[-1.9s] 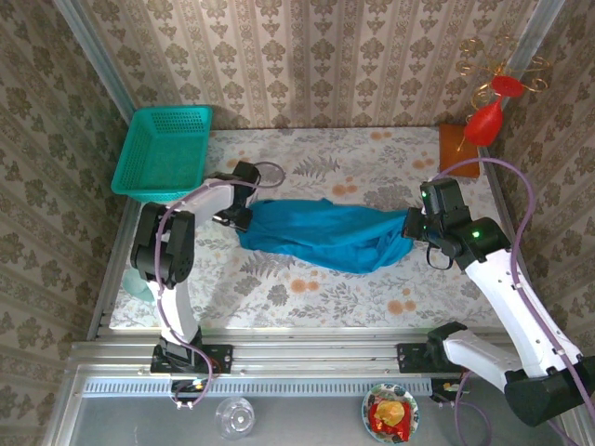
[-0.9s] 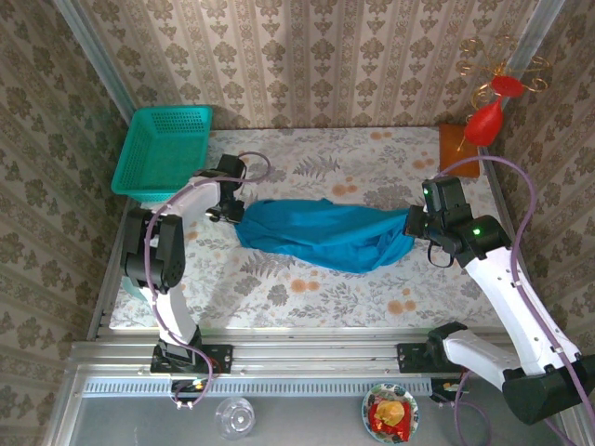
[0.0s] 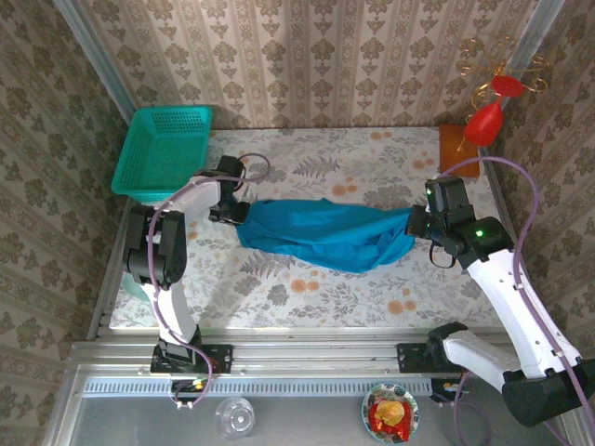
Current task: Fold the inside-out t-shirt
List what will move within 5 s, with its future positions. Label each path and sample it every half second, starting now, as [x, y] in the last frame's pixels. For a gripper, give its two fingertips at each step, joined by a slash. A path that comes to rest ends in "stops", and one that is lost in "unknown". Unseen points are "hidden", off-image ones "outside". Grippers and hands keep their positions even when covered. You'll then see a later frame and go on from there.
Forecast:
blue t-shirt: [329, 233] [328, 189] [319, 185] [330, 242] [330, 242] [330, 242] [321, 220] [325, 185] [313, 165] [326, 168] [349, 180]
robot's left gripper: [234, 222]/[235, 222] [212, 145]/[213, 145] [184, 141]/[184, 141] [234, 210]/[235, 209] [234, 207]/[234, 207] [233, 206]/[234, 206] [219, 186]/[219, 186] [193, 154]/[194, 153] [154, 72]/[155, 72] [199, 108]/[199, 108] [186, 106]/[187, 106]
robot's right gripper: [417, 218]/[419, 218] [442, 173]/[443, 173] [472, 171]/[473, 171] [424, 217]/[433, 220] [373, 241]/[394, 233] [373, 241]/[387, 231] [388, 191]/[389, 190] [474, 127]/[476, 127] [466, 136]/[467, 136] [575, 105]/[576, 106] [507, 134]/[509, 135]

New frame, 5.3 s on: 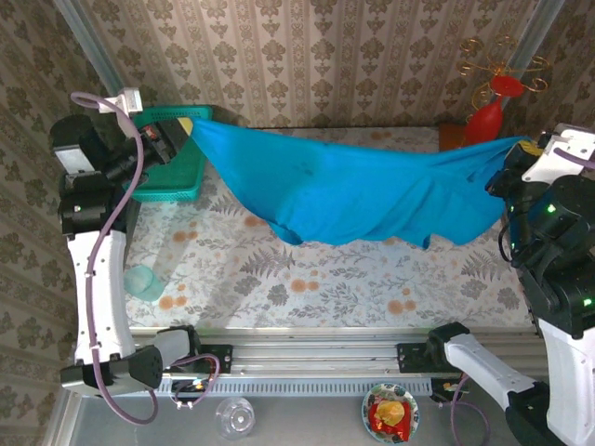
blue t-shirt: [355, 188] [355, 223] [368, 231] [369, 232] [370, 232] [370, 232] [370, 232] [368, 227] [361, 201] [345, 166] [334, 158]
robot's left gripper: [190, 122]/[190, 122] [237, 171]/[238, 171] [251, 186]/[256, 181] [275, 216]/[282, 212] [279, 221]/[288, 215] [286, 217]/[291, 213] [286, 221]/[291, 219] [287, 217]/[287, 217] [226, 115]/[226, 115] [208, 100]/[208, 100] [175, 78]/[176, 78]
robot's right gripper: [524, 141]/[526, 142] [468, 164]/[469, 164] [470, 170]/[471, 170] [466, 174]/[467, 174] [467, 175]/[468, 175] [468, 176]/[469, 176] [468, 176]/[469, 176] [469, 176]/[470, 176] [464, 163]/[465, 163] [564, 66]/[566, 66] [495, 94]/[497, 94]

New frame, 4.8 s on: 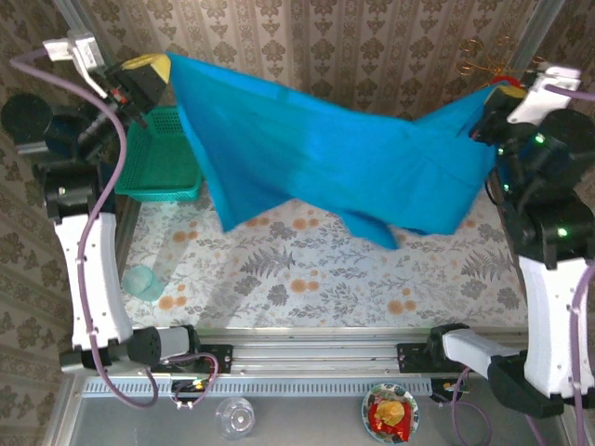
blue t-shirt: [328, 157] [346, 161] [364, 184] [337, 197] [335, 115] [331, 90] [334, 177] [335, 201] [333, 214] stops
robot's left gripper: [167, 58]/[167, 58] [175, 84]/[176, 84] [147, 88]/[148, 88] [196, 74]/[196, 74] [189, 4]/[189, 4] [205, 87]/[205, 87] [241, 214]/[241, 214] [224, 244]/[225, 243] [213, 256]/[221, 249] [229, 245]/[237, 240] [231, 243]/[239, 239]
robot's right gripper: [505, 87]/[507, 87] [528, 88]/[530, 88] outside [494, 56]/[495, 57] outside [447, 97]/[448, 97] [419, 232]/[420, 232] [421, 263]/[421, 263] [420, 271]/[432, 281] [367, 277]/[383, 279] [357, 285]/[373, 287]

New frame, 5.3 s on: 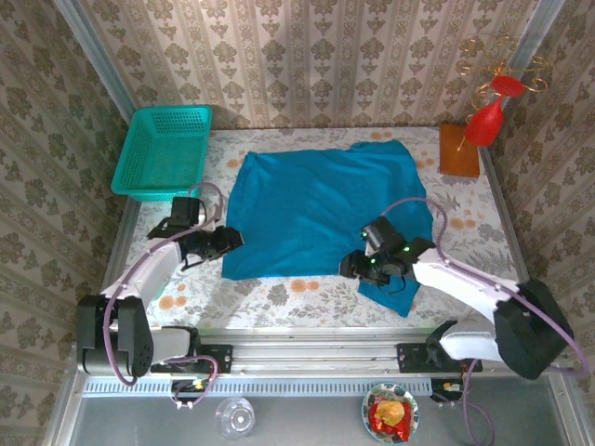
blue t-shirt: [334, 217] [334, 217] [334, 218] [334, 218] [334, 218] [335, 218] [337, 228] [339, 237] stops
robot's left gripper: [235, 246]/[242, 242] [245, 254]/[249, 252] [227, 266]/[231, 263] [228, 263]/[233, 260] [221, 269]/[226, 266] [238, 249]/[242, 248] [237, 267]/[241, 265] [232, 260]/[238, 258] [244, 175]/[251, 175] [252, 172]/[260, 175] [247, 163]/[254, 167]
robot's right gripper: [344, 272]/[360, 277] [399, 255]/[423, 277] [416, 265]/[437, 291] [403, 253]/[422, 279] [421, 267]/[443, 294] [378, 243]/[400, 262] [372, 249]/[395, 270] [380, 258]/[403, 279] [373, 219]/[396, 236] [365, 205]/[387, 221] [349, 194]/[370, 208]

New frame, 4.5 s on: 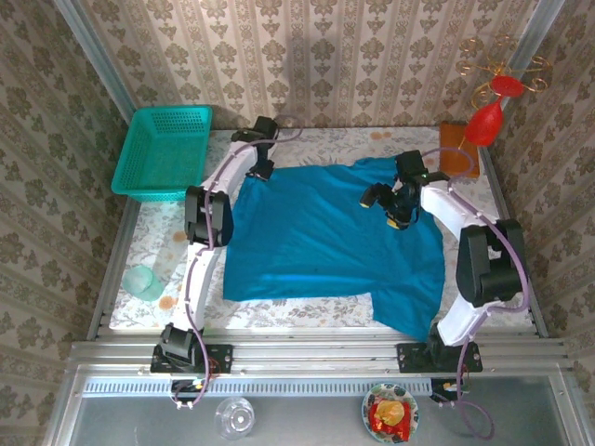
blue t-shirt: [339, 238] [339, 238] [339, 238] [337, 236] [336, 235] [336, 235] [336, 235] [336, 235] [337, 235] [330, 234] [324, 233]
robot's left gripper: [252, 172]/[260, 176] [247, 163]/[254, 167] [256, 169]/[257, 169] [241, 155]/[242, 155] [241, 149]/[247, 146] [249, 160]/[258, 159] [251, 160]/[257, 163] [254, 181]/[262, 182] [250, 226]/[256, 225] [239, 225]/[245, 224] [238, 223]/[245, 222]
robot's right gripper: [365, 205]/[387, 221] [348, 193]/[370, 208] [344, 179]/[363, 194] [350, 181]/[370, 196] [351, 180]/[371, 195] [351, 172]/[372, 187] [344, 188]/[367, 200] [367, 185]/[387, 199] [395, 165]/[412, 173] [399, 158]/[413, 162] [402, 164]/[403, 164]

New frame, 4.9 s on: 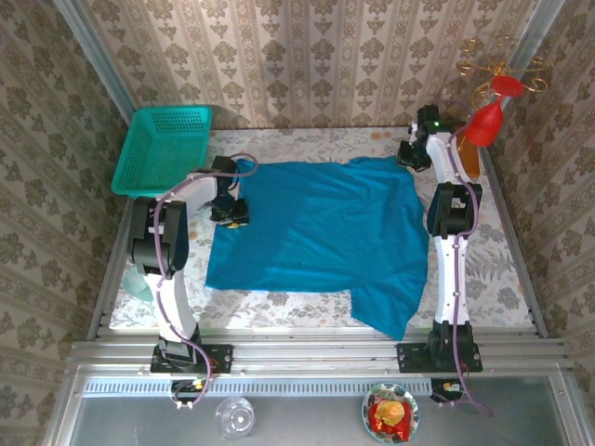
blue t-shirt: [324, 233] [324, 235] [322, 237] [319, 240] [316, 242] [318, 237] [326, 229] stops
robot's left gripper: [238, 225]/[244, 223] [238, 221]/[244, 220] [238, 227]/[245, 225] [240, 231]/[246, 230] [240, 232]/[247, 231] [240, 233]/[246, 231] [240, 233]/[246, 231] [234, 243]/[240, 241] [236, 245]/[242, 242] [236, 244]/[242, 240] [233, 248]/[239, 244]
robot's right gripper: [401, 164]/[405, 165] [398, 151]/[399, 151] [345, 227]/[353, 226] [368, 210]/[382, 214] [370, 215]/[378, 219] [386, 158]/[387, 159] [403, 140]/[422, 142] [379, 193]/[398, 203] [401, 189]/[416, 204] [402, 212]/[418, 228] [406, 238]/[424, 254]

